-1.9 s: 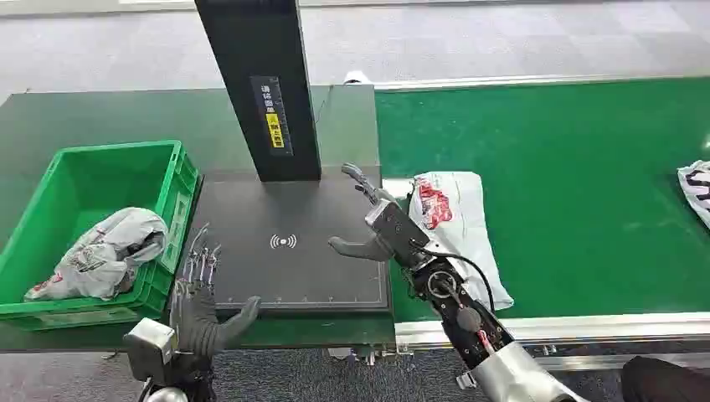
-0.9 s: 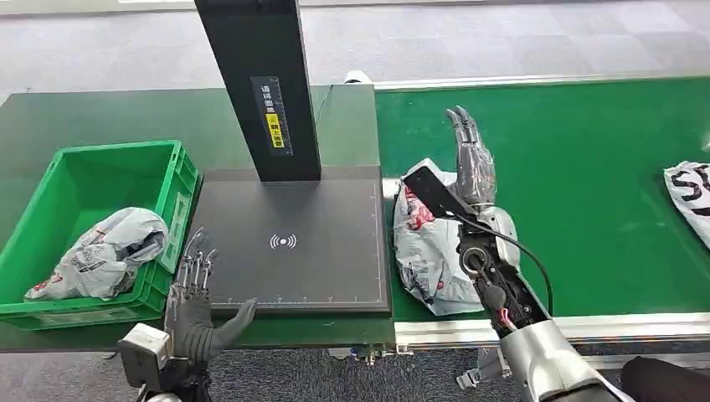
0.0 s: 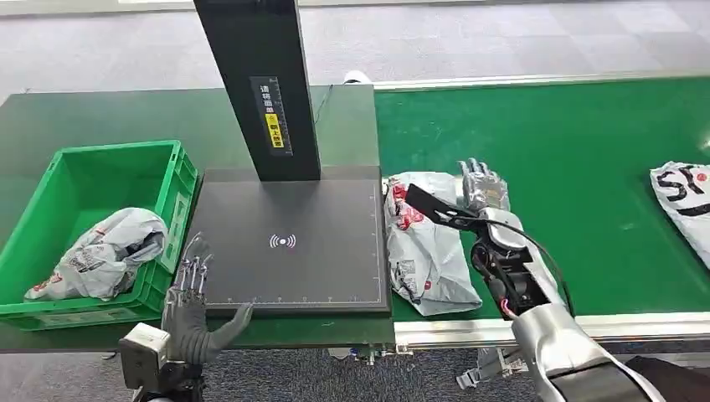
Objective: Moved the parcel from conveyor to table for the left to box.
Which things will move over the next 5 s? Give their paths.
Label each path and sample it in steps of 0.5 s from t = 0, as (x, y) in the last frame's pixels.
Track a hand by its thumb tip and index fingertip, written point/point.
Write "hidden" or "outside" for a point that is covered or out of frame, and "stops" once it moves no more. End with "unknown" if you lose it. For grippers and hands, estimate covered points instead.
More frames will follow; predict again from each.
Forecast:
crumpled white parcel with red print: (432, 242) (430, 242) (428, 244) (427, 247) (426, 250) (427, 234) (429, 213) (401, 178) (378, 217) (379, 225) (380, 225)
large flat white SF parcel: (689, 212) (687, 216) (684, 221) (682, 225) (679, 229) (676, 232) (673, 235) (669, 237) (666, 237) (663, 239) (660, 240)
left robot hand: (247, 304)/(201, 233) (253, 293)/(205, 223) (260, 292)/(214, 223) (262, 294)/(217, 225) (261, 297)/(216, 229) (254, 304)/(208, 236) (245, 311)/(197, 243) (231, 308)/(175, 243) (197, 290)/(131, 238) (190, 281)/(121, 232) (194, 280)/(127, 231)
right robot hand: (434, 217)/(462, 163) (435, 253)/(433, 201) (433, 255)/(428, 215) (432, 252)/(426, 220) (433, 248)/(426, 219) (427, 226)/(420, 199) (419, 200)/(413, 173) (416, 164)/(414, 135) (371, 197)/(365, 168) (347, 221)/(337, 196) (341, 225)/(329, 201)

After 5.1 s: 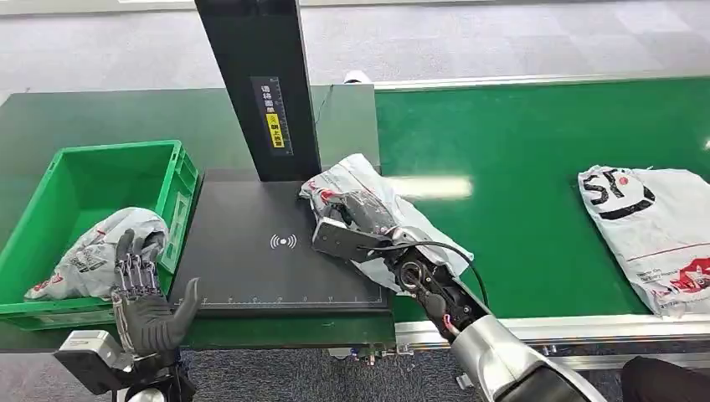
crumpled white parcel with red print: (380, 225) (379, 225) (377, 227) (376, 228) (377, 228) (382, 235) (386, 241) (384, 247) (370, 248) (337, 232) (297, 209)
large flat white SF parcel: (659, 240) (655, 240) (650, 241) (645, 241) (639, 242) (633, 242) (626, 242) (619, 243) (613, 243) (607, 243) (601, 243)
left robot hand: (195, 280)/(129, 231) (200, 282)/(132, 230) (258, 278)/(206, 207) (328, 253)/(295, 176) (369, 238)/(349, 184) (377, 264)/(379, 222) (379, 283)/(393, 239) (379, 286)/(395, 251) (368, 285)/(385, 256) (337, 266)/(344, 238) (295, 238)/(288, 210)
right robot hand: (341, 225)/(328, 201) (332, 219)/(319, 170) (340, 189)/(358, 114) (342, 174)/(373, 87) (337, 174)/(362, 82) (325, 173)/(344, 85) (317, 173)/(335, 89) (315, 174)/(332, 91) (316, 174)/(331, 91) (315, 181)/(328, 98) (312, 191)/(323, 110)

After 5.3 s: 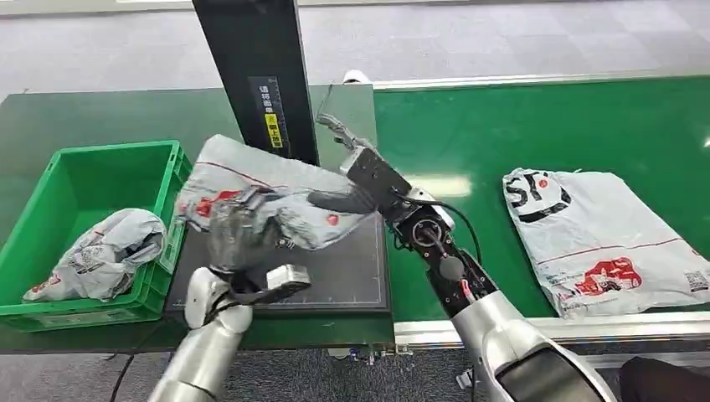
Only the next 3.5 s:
crumpled white parcel with red print: (273, 194) (189, 195) (118, 197) (99, 203) (79, 209) (80, 205) (86, 200) (87, 199)
large flat white SF parcel: (598, 243) (592, 244) (585, 244) (579, 244) (572, 244) (566, 244) (560, 244) (554, 244)
left robot hand: (270, 222)/(254, 193) (174, 225)/(155, 199) (99, 227)/(77, 204) (104, 230)/(83, 209) (110, 233)/(90, 214) (114, 223)/(81, 193) (130, 213)/(77, 170) (177, 211)/(101, 172)
right robot hand: (309, 198)/(319, 118) (314, 206)/(324, 138) (317, 216)/(326, 156) (311, 227)/(317, 164) (305, 239)/(309, 172) (302, 243)/(304, 175) (303, 242)/(306, 174) (316, 230)/(326, 163)

